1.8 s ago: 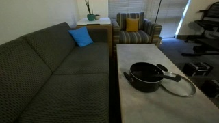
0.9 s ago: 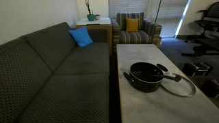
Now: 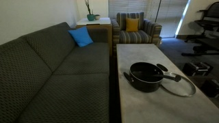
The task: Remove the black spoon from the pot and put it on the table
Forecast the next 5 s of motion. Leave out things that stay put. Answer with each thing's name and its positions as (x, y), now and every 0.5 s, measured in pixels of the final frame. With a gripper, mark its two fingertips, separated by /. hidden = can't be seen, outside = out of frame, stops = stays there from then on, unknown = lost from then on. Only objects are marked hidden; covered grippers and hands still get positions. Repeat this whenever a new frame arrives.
gripper: outside outside outside outside outside (215, 11)/outside (200, 14)/(208, 13) (180, 28)/(183, 31) (178, 41)/(183, 44) (173, 45)/(176, 50) (173, 63)/(174, 67)

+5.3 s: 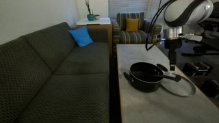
black spoon: (155, 76) (155, 76) (155, 76) (155, 76) (155, 76) (155, 76) (155, 76) (155, 76) (155, 74) (156, 72) (156, 70)
gripper: (171, 65)/(173, 70) (171, 68)/(172, 73) (172, 78)/(172, 83) (171, 75)/(170, 81) (171, 75)/(170, 82) (173, 78)/(173, 83) (173, 81)/(173, 83) (173, 80)/(173, 82) (174, 76)/(174, 79) (175, 73)/(175, 75) (175, 70)/(175, 73)

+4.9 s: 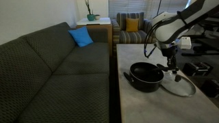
black spoon: (156, 70) (153, 68) (151, 66) (152, 64) (156, 64) (162, 69) (167, 76) (166, 83) (161, 89) (158, 91) (155, 94)
black pot: (146, 77) (144, 75) (143, 74) stops
gripper: (175, 71)/(175, 73) (171, 71)/(171, 73) (168, 67)/(167, 70) (170, 64)/(168, 67) (175, 62)/(174, 65) (187, 64)/(188, 67) (198, 71)/(201, 72) (197, 80)/(200, 82) (182, 84)/(184, 86) (175, 90)/(177, 92) (176, 93)/(179, 95)

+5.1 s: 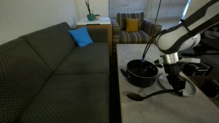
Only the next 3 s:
black spoon: (154, 95) (155, 97) (154, 97) (152, 98) (153, 100) (153, 103) (154, 105)
gripper: (177, 94)/(181, 96) (181, 97)/(184, 99) (176, 97)/(179, 99) (176, 101)/(178, 104) (175, 103)/(178, 106) (173, 99)/(180, 106) (170, 93)/(175, 100)

